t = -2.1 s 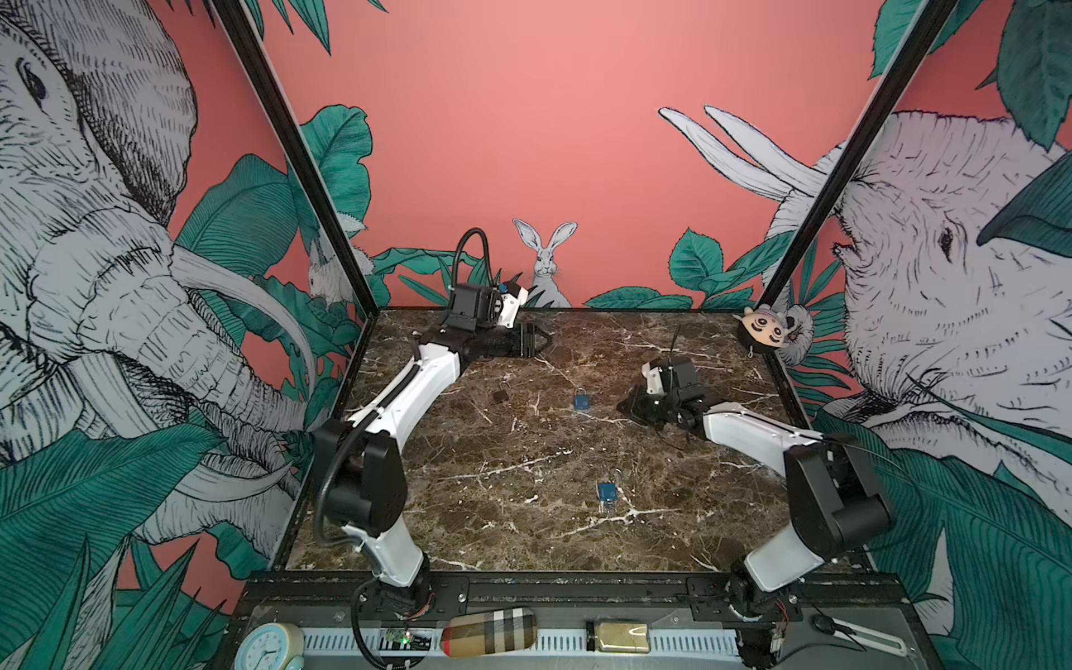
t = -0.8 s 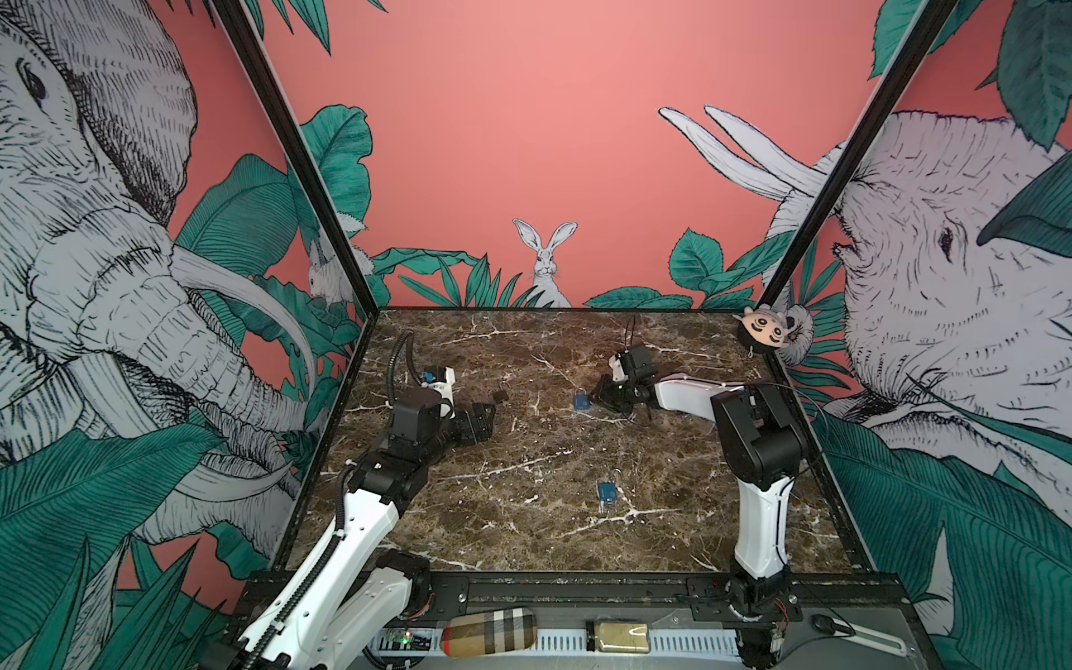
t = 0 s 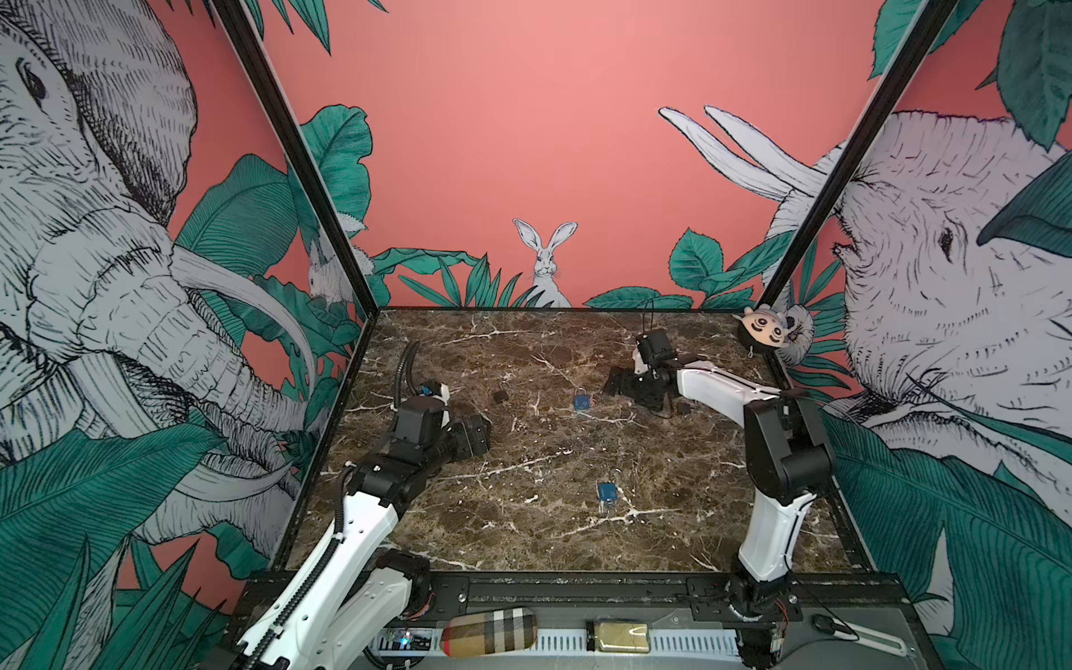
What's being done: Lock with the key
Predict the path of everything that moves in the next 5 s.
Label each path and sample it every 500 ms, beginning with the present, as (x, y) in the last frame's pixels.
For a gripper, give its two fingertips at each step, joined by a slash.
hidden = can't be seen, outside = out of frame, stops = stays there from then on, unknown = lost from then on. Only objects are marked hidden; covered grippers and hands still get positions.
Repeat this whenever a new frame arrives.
blue padlock with key: (606, 492) (606, 492) (606, 492) hidden hidden hidden hidden hidden (563, 471) (549, 470) (548, 462)
robot's left gripper: (447, 434)/(486, 423) (449, 447)/(488, 435) (446, 468)/(481, 450) (441, 473)/(480, 456) (450, 483)/(488, 466) (452, 479)/(489, 463) (451, 486)/(488, 470) (452, 481)/(488, 465) (490, 441)/(521, 428) (516, 431)/(545, 421) (517, 432)/(545, 423)
robot's right gripper: (602, 389)/(633, 401) (615, 429)/(657, 430) (600, 488)/(643, 482) (591, 498)/(621, 494) (590, 497)/(614, 495) (595, 498)/(611, 498) (601, 497)/(615, 494) (574, 473)/(586, 465) (565, 488)/(575, 478) (548, 484)/(557, 474) (546, 478)/(556, 467)

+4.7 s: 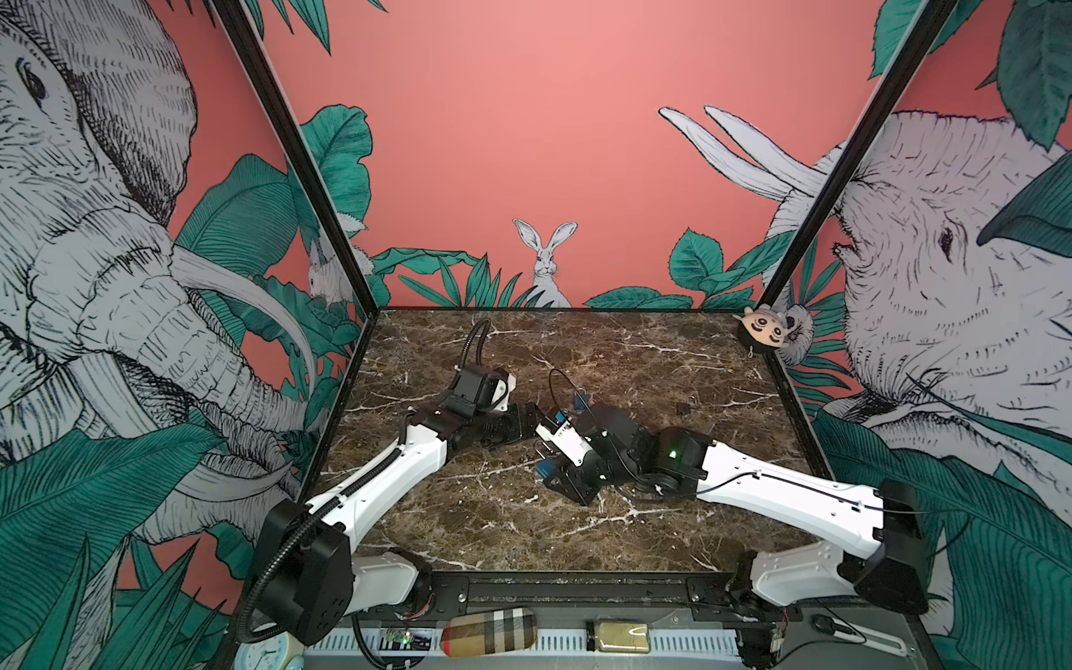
blue padlock with key: (544, 467) (551, 459) (561, 444) (553, 451) (548, 453) (557, 438) (553, 443) (549, 442) (550, 439) (555, 438) (559, 435)
robot's right gripper: (545, 484)/(554, 473) (552, 473)/(561, 463) (561, 461)/(570, 451) (553, 473)/(562, 463) (549, 470)/(557, 460) (558, 451)/(567, 442) (556, 461)/(564, 452) (552, 461)/(560, 452) (558, 444)/(566, 436) (560, 451)/(568, 443) (568, 444)/(575, 436)

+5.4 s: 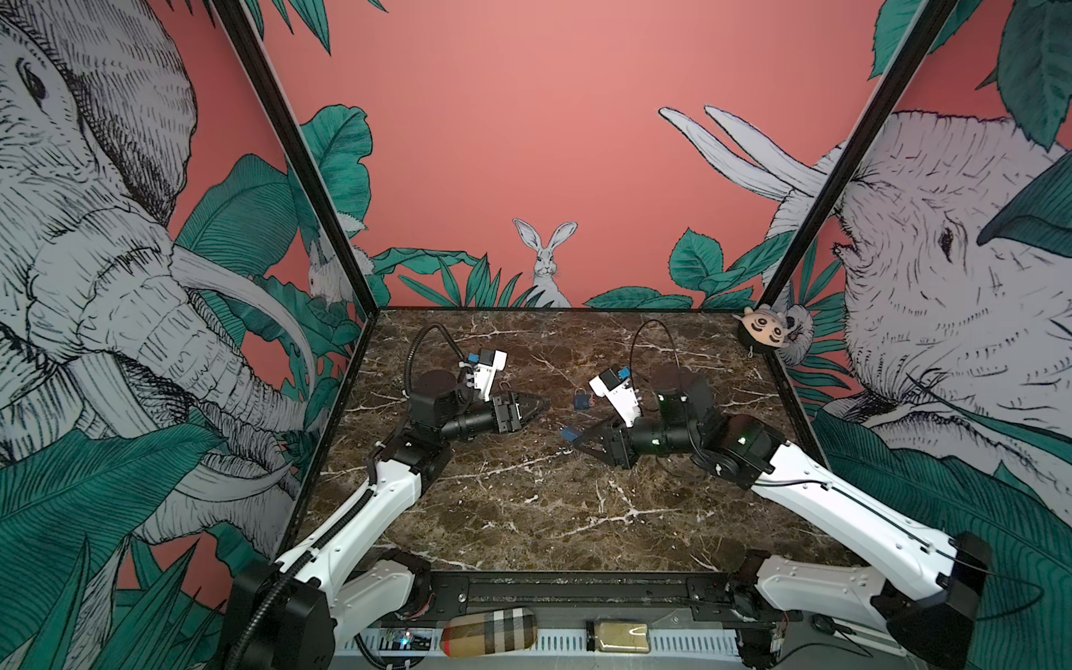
blue padlock with key: (566, 432) (558, 424) (553, 415) stops
robot's right gripper: (575, 443)/(582, 437) (567, 431)/(573, 426) stops

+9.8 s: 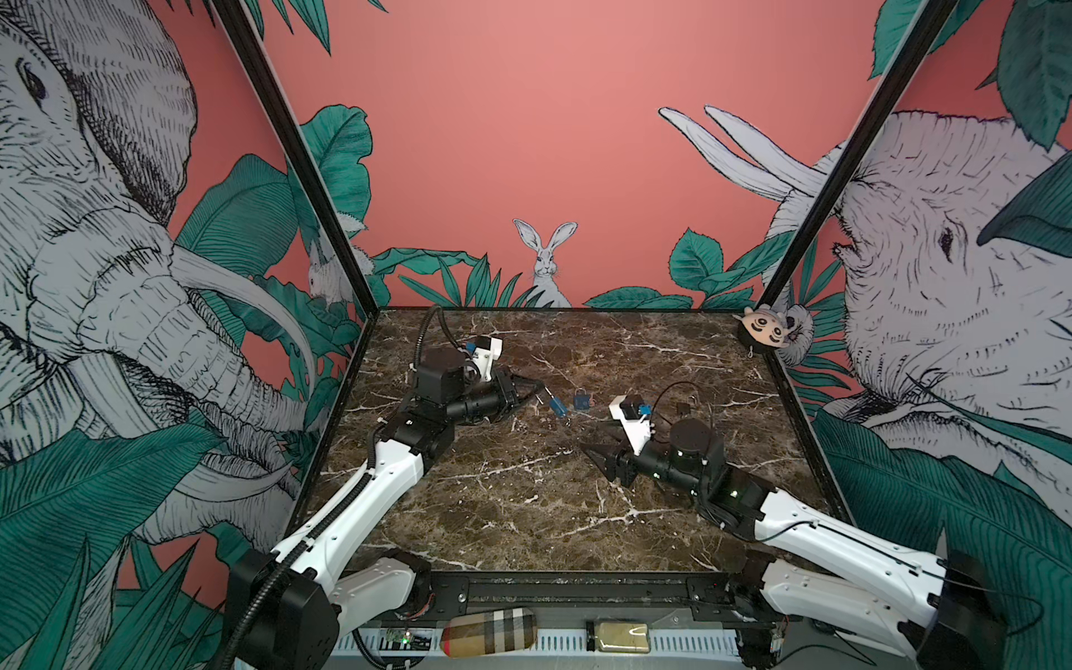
robot's right gripper: (581, 446)/(596, 428) (561, 435)/(578, 416) (558, 423)/(571, 410) (557, 414)/(567, 405) (556, 414)/(562, 408) (555, 410)/(560, 406) (555, 412)/(560, 407) (556, 408)/(559, 405) (561, 406)/(564, 404) (573, 404)/(574, 404) (576, 399)/(577, 399)

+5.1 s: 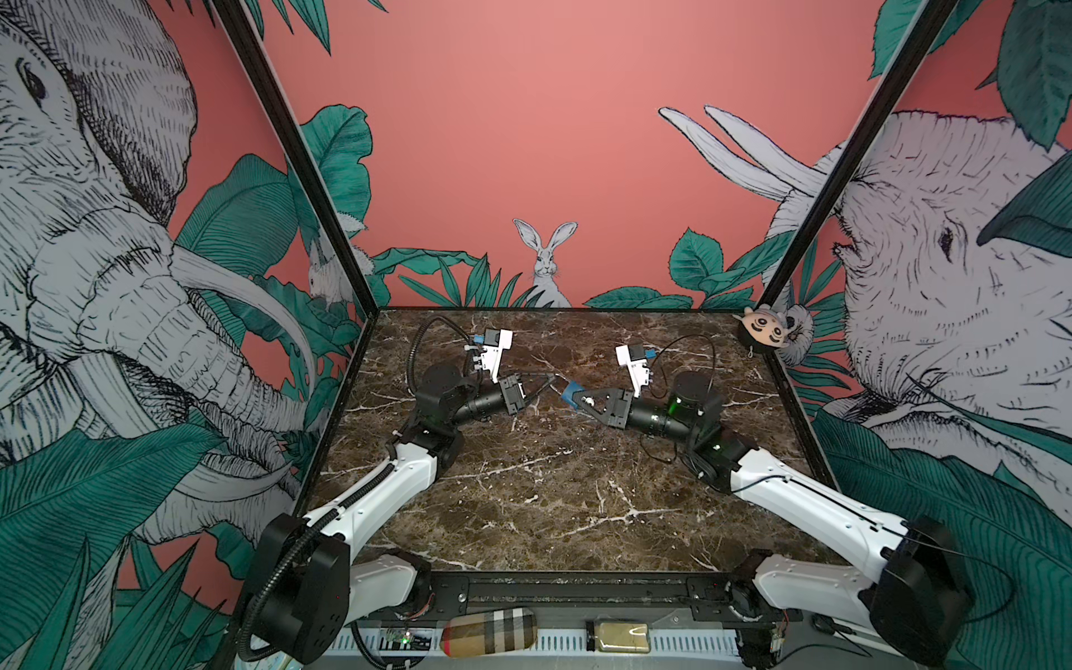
blue padlock with key: (569, 390) (565, 382) (559, 374) (555, 364) (557, 362) (560, 361) (567, 368) (576, 382) (582, 390) stops
robot's left gripper: (553, 376)/(553, 376) (551, 370)/(551, 370) (547, 362)/(547, 362) (544, 358)/(544, 358) (545, 355)/(545, 355) (550, 356)/(551, 356) (559, 363)/(559, 363) (572, 378)/(572, 378) stops
robot's right gripper: (574, 398)/(575, 398) (569, 390)/(570, 391) (564, 381)/(565, 382) (558, 369)/(559, 369) (559, 366)/(559, 367) (562, 367)/(563, 368) (570, 373)/(571, 374) (588, 379)/(590, 384) (607, 399)/(610, 403) (600, 401)/(601, 405) (599, 399)/(599, 401)

